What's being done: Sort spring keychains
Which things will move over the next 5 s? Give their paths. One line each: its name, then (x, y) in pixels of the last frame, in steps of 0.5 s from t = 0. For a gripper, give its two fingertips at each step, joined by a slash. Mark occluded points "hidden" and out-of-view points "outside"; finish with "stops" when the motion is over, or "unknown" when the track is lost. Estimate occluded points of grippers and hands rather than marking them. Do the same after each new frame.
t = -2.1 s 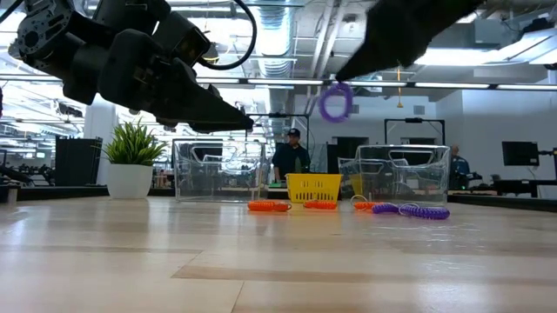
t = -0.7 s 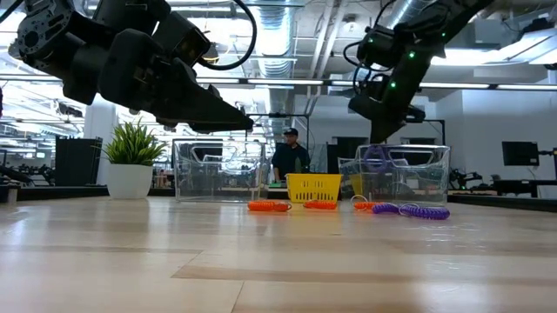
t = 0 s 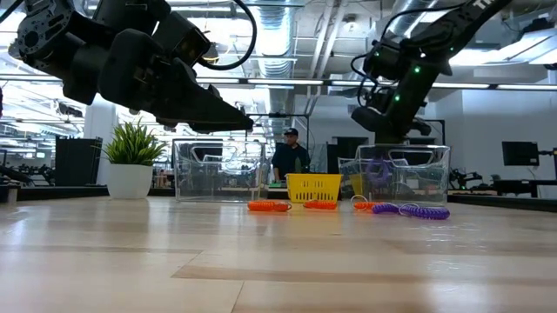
purple spring keychain: (379, 172) (378, 177) (379, 179) (377, 190) (378, 193) (379, 197) stops
robot's right gripper: (375, 157)/(375, 157) (376, 163)/(376, 163) (376, 163)/(376, 163) (374, 163)/(378, 163) (369, 160)/(374, 161) (366, 158)/(371, 158) (338, 134)/(342, 135) (323, 115)/(325, 116) (394, 130)/(390, 133) (409, 152)/(407, 154) (427, 170)/(427, 170)

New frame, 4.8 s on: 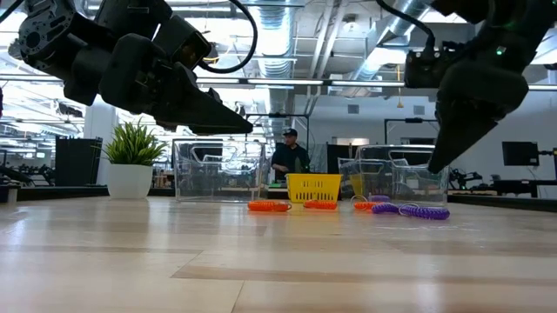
robot's right gripper: (432, 173)/(432, 173) (422, 170)/(422, 170) (420, 182)/(421, 182) (437, 216)/(438, 216) (425, 206)/(427, 207) (421, 202)/(423, 203) (433, 217)/(435, 217) (416, 207)/(418, 207) (418, 202)/(419, 204) (426, 216)/(427, 217) (431, 220)/(431, 220)

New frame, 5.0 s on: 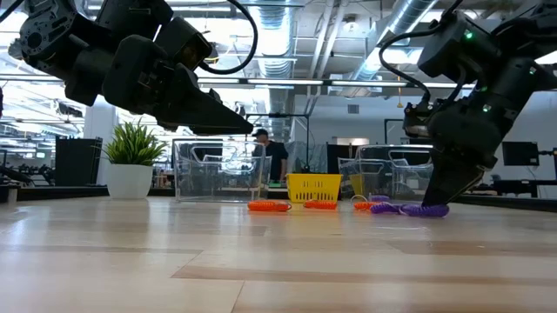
purple spring keychain: (425, 210) (424, 209) (404, 177) (367, 141) (342, 113) (349, 115) (361, 127) (374, 151) (382, 167) (392, 196) (394, 198)
robot's right gripper: (431, 220)/(431, 220) (425, 210)/(425, 210) (402, 177)/(402, 178) (380, 167)/(380, 167) (342, 105)/(342, 105) (351, 109)/(352, 108) (365, 125)/(366, 125) (371, 138)/(371, 138) (386, 164)/(387, 164) (384, 164)/(389, 164) (362, 118)/(365, 119)

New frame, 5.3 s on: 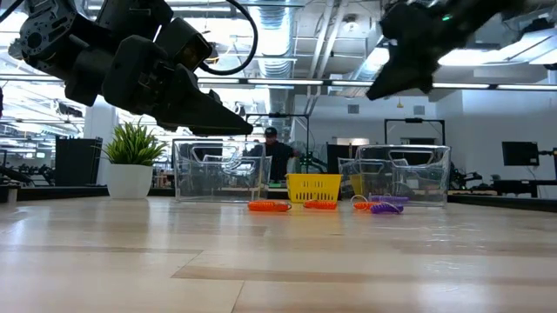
purple spring keychain: (387, 209) (387, 209) (387, 209) (387, 209) (378, 204) (389, 210) (377, 177) (366, 120) (365, 106) (369, 120) (374, 138)
robot's right gripper: (366, 98)/(367, 99) (386, 145)/(386, 145) (384, 193)/(385, 193) (381, 199)/(383, 199) (379, 212)/(381, 211) (390, 219)/(390, 219) (395, 179)/(395, 179) (374, 106)/(374, 106) (371, 97)/(371, 97) (372, 112)/(372, 112) (367, 124)/(368, 124)

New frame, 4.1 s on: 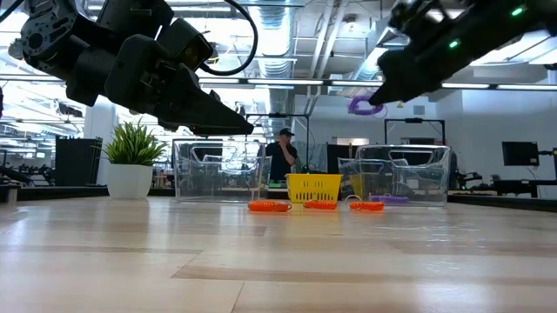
purple spring keychain: (366, 105) (370, 123) (375, 141) (381, 157) (380, 184) (379, 199) stops
robot's left gripper: (251, 128)/(242, 122) (251, 128)/(242, 122) (251, 128)/(242, 122) (251, 128)/(242, 122) (251, 128)/(242, 122) (251, 128)/(242, 122) (251, 129)/(242, 122) (251, 128)/(242, 122) (251, 129)/(242, 123) (250, 130)/(241, 124) (247, 183)/(245, 180)
robot's right gripper: (370, 103)/(371, 103) (371, 113)/(372, 113) (374, 135)/(374, 135) (380, 149)/(382, 149) (378, 148)/(382, 149) (346, 110)/(349, 112) (333, 68)/(333, 71) (371, 68)/(367, 73) (365, 78)/(362, 83) stops

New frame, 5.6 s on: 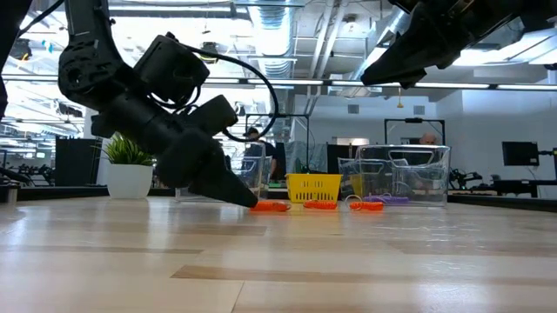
orange spring keychain: (269, 206) (269, 206) (269, 205) (269, 203) (268, 185) (265, 143) (265, 133) (263, 133) (254, 127) (236, 101) (218, 75)
robot's left gripper: (256, 201)/(255, 203) (266, 189)/(268, 196) (259, 211)/(258, 219) (255, 222)/(253, 225) (260, 213)/(259, 214) (263, 134)/(261, 134) (263, 118)/(261, 117) (266, 129)/(265, 129) (263, 129)/(263, 130) (245, 57)/(245, 57) (220, 69)/(221, 68)

